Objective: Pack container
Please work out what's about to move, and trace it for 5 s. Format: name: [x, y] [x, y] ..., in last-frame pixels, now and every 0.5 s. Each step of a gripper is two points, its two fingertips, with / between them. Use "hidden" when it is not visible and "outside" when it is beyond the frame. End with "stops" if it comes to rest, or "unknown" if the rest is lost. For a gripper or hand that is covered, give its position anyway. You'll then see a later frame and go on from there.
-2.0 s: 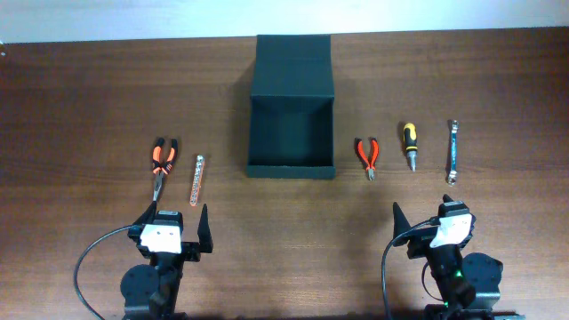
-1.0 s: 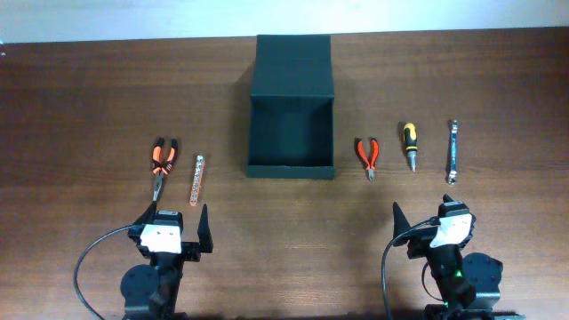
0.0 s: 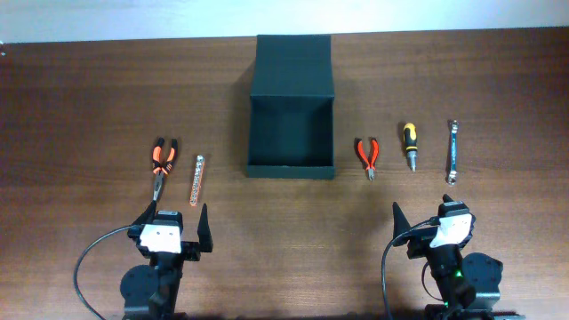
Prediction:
robot's left gripper: [155, 201]/[203, 205] [149, 197]/[201, 201] [145, 126]/[198, 129] [146, 111]/[193, 111] [136, 113]/[184, 112] stops
robot's right gripper: [397, 205]/[442, 198] [390, 208]/[435, 195] [414, 173]/[466, 165] [427, 142]/[469, 147] [433, 148]/[467, 159] [449, 153]/[481, 160] [438, 156]/[465, 162] [441, 161]/[461, 166] [448, 168]/[462, 171] [449, 165]/[459, 166] [448, 162]/[455, 163]

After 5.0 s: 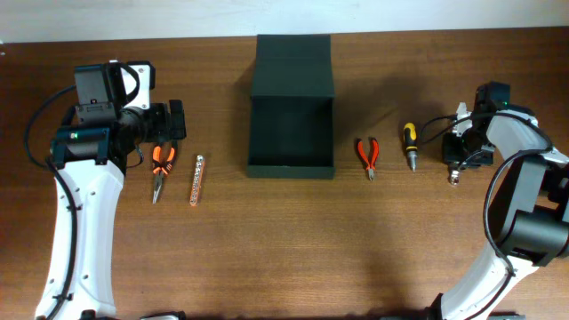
silver wrench: [455, 152] [457, 128] [436, 106] [329, 90] [286, 98] [287, 112] [287, 117] stops
robot's right gripper: [448, 162]/[455, 163] [451, 166]/[452, 166] [445, 92]/[445, 92] [312, 85]/[312, 85] [300, 108]/[300, 108] [296, 114]/[296, 111] [302, 124]/[303, 118] [346, 39]/[353, 31] [424, 98]/[438, 99] [405, 135]/[424, 137] [402, 145]/[420, 147]

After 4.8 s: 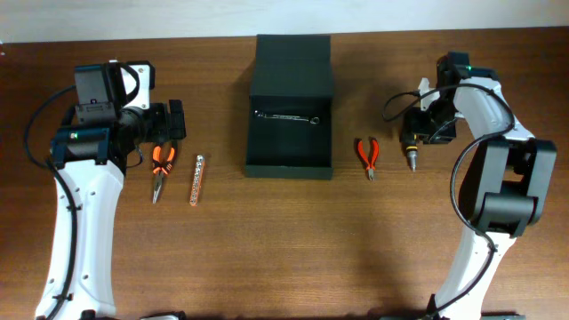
yellow and black screwdriver: [411, 146] [411, 146] [409, 140] [398, 108] [388, 77] [309, 101] [292, 120] [290, 134] [283, 137] stops
robot's right gripper: [402, 140]/[422, 142] [404, 151]/[418, 152] [406, 153]/[416, 153] [406, 155]/[411, 155] [377, 81]/[382, 80] [299, 103]/[301, 99] [293, 136]/[293, 132] [290, 138]/[289, 130] [295, 138]/[295, 123] [295, 109]/[300, 93] [378, 87]/[396, 81]

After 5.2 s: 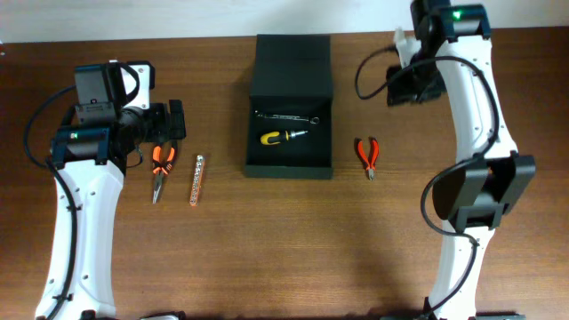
small red cutting pliers: [368, 157] [368, 157] [368, 157] [368, 157] [368, 157] [368, 157] [368, 157] [368, 157] [366, 157] [367, 154] [373, 136]
robot's right gripper: [389, 110]/[407, 108] [371, 159]/[390, 157] [358, 161]/[376, 158] [363, 164]/[382, 162] [364, 170]/[383, 168] [364, 165]/[380, 164] [364, 167]/[380, 166] [364, 170]/[375, 169] [365, 169]/[373, 169] [368, 169]/[370, 169] [371, 164]/[373, 164]

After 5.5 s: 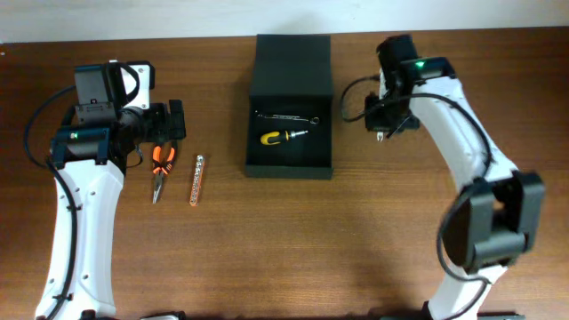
small red cutting pliers: [379, 118] [330, 112] [311, 124] [301, 140] [294, 148] stops
robot's left gripper: [135, 113]/[184, 111] [135, 113]/[184, 111] [135, 113]/[184, 111] [135, 113]/[184, 111] [135, 113]/[184, 111] [135, 113]/[184, 111] [135, 113]/[184, 111] [135, 113]/[184, 111] [135, 113]/[184, 111] [135, 116]/[183, 115] [140, 163]/[172, 161]
robot's right gripper: [379, 125]/[381, 125] [337, 115]/[338, 114] [305, 118]/[305, 117] [299, 140]/[299, 139] [304, 153]/[304, 152] [301, 150]/[300, 148] [298, 147]/[298, 140] [299, 139]/[302, 129] [326, 62]/[344, 49] [454, 54]/[499, 69] [464, 71]/[507, 91]

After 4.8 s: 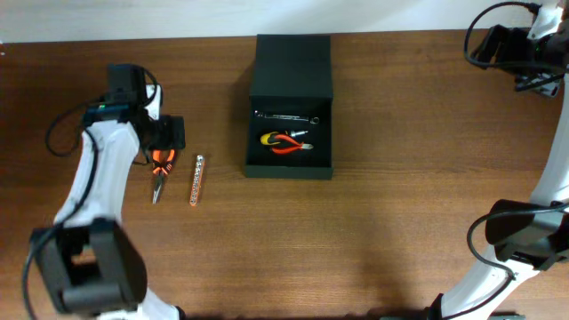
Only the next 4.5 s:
robot's left gripper: [134, 140]/[175, 138] [145, 173]/[175, 172] [139, 167]/[168, 170] [137, 176]/[165, 176] [141, 169]/[168, 169] [148, 167]/[173, 167] [148, 167]/[172, 168] [150, 171]/[169, 172] [156, 172]/[160, 172] [155, 172]/[161, 172]
robot's right gripper: [470, 60]/[514, 79] [453, 94]/[494, 113] [447, 107]/[488, 127] [447, 108]/[487, 128] stops

